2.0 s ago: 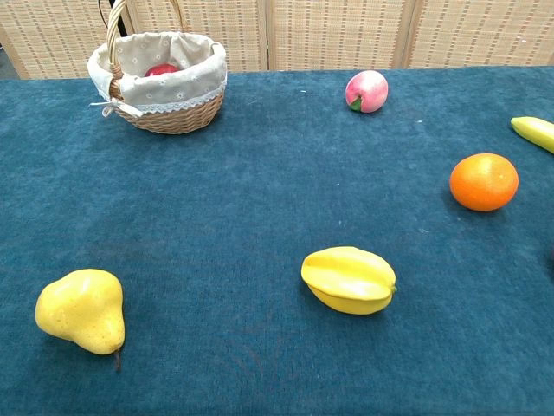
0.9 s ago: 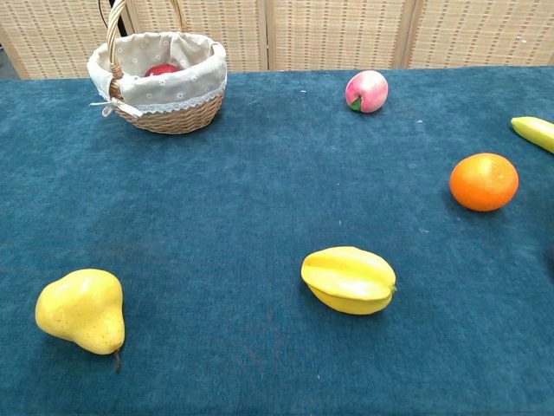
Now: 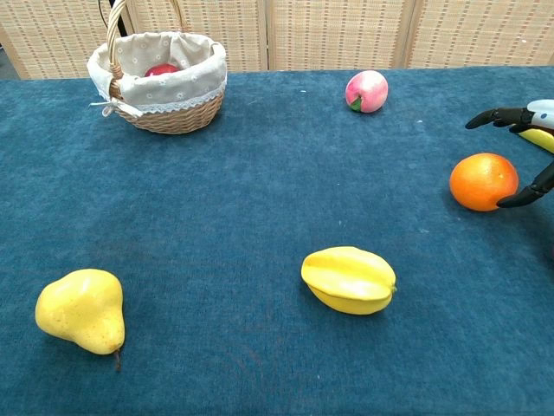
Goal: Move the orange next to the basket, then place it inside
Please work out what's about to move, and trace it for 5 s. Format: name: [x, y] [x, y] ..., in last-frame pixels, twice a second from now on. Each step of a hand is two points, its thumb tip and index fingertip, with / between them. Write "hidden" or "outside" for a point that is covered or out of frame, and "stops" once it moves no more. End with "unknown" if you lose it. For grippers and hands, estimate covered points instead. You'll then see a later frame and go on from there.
orange: [484, 182] [484, 182] [491, 173] [442, 162] [372, 183] [306, 179] [294, 173] [286, 155] [257, 139] [242, 128] [242, 131]
right robot hand: [498, 204]/[466, 127] [479, 219]/[451, 151] [474, 198]/[463, 152] [426, 195]/[411, 139] [360, 218]/[342, 163] [294, 207]/[280, 161] [279, 198]/[269, 156] [301, 187]/[285, 123] [358, 148]/[341, 62] [537, 152]/[505, 36] outside

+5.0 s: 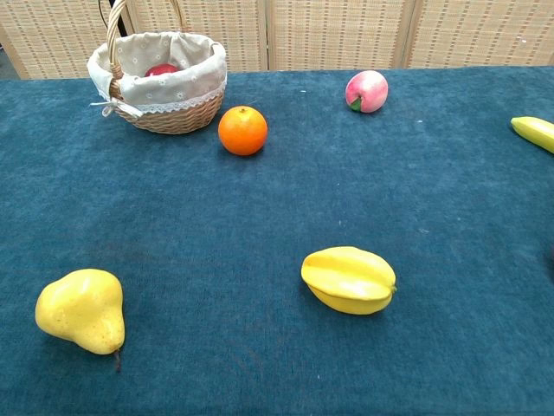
orange: [242, 131] [243, 132] [244, 132] [244, 132] [244, 132] [244, 132] [243, 132] [240, 134] [237, 147] [216, 124] [170, 72]
left robot hand: outside outside [40, 148]/[80, 48] [130, 163]/[177, 74] [188, 175]/[232, 96] [208, 168]/[247, 96] [226, 176]/[261, 101] [222, 182]/[251, 109] [226, 169]/[249, 123] [206, 141]/[229, 96] [162, 91]/[184, 44]

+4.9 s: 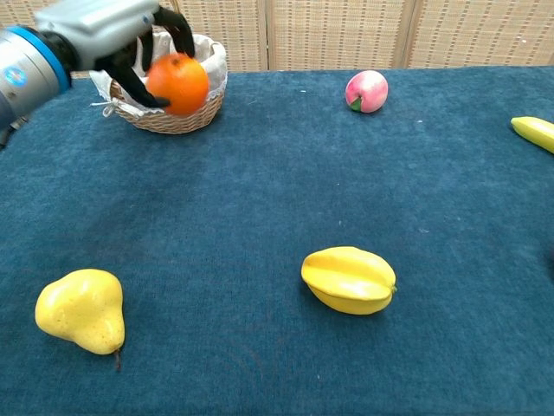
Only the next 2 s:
orange: [177, 84] [138, 22] [158, 41] [149, 66] [135, 77]
left robot hand: [169, 103]/[191, 55] [132, 41]/[154, 0] [151, 61]/[173, 20] [152, 72]/[184, 11] [150, 72]/[176, 0]

